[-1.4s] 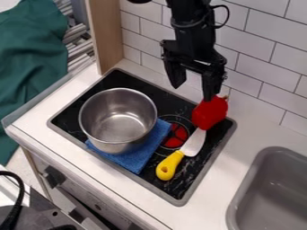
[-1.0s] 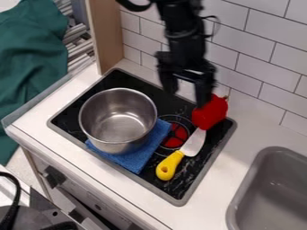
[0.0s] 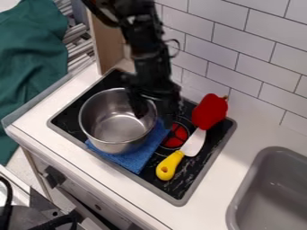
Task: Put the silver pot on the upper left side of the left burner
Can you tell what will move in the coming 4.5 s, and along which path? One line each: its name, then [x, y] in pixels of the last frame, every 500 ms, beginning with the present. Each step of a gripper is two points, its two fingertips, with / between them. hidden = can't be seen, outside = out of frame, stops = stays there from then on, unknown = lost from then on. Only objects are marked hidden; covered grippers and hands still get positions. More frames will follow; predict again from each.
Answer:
silver pot: [118, 121] [123, 121] [127, 120] [142, 100] [149, 85] [135, 79] [125, 74] [129, 72] stops
black robot gripper: [140, 117]/[168, 128] [149, 130]/[174, 139] [152, 134]/[164, 142] [169, 117]/[179, 123] [175, 101]/[183, 106] [158, 89]/[165, 95] [147, 83]/[154, 89] [149, 82]/[159, 91] [146, 76]/[169, 88] [140, 64]/[170, 77]

